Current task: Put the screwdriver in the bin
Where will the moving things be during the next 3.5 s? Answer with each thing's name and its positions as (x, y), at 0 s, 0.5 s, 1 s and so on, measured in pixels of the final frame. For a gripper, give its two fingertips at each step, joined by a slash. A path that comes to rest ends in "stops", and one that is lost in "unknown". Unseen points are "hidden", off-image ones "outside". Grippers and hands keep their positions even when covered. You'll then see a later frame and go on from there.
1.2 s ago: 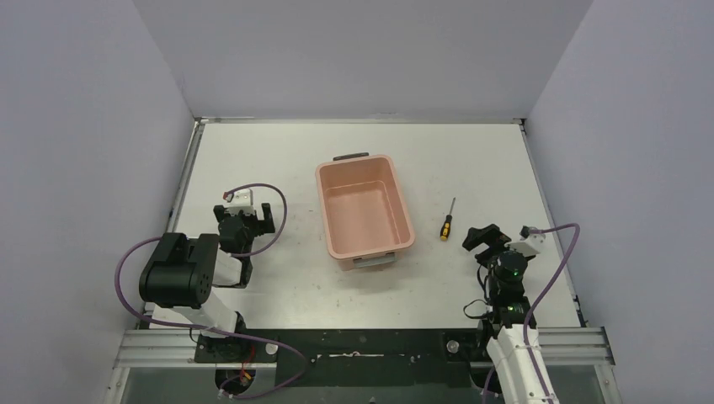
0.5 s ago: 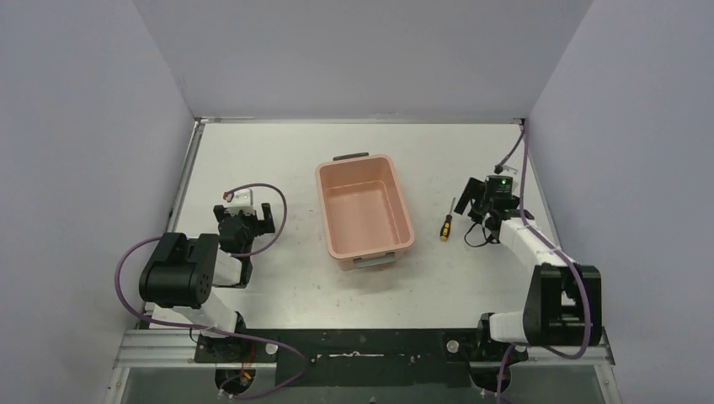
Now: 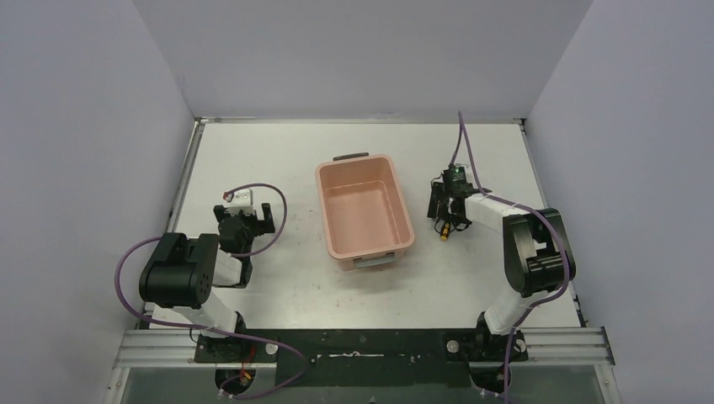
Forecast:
black and yellow screwdriver: (447, 220) (457, 193) (460, 162) (417, 188) (369, 225) stops
right gripper: (431, 217)/(462, 223) (453, 194)/(461, 196) (455, 163)/(463, 165) (413, 189)/(421, 189) (365, 226)/(373, 224) (353, 235)/(380, 227) (345, 213)/(389, 205) (416, 192)/(468, 190)

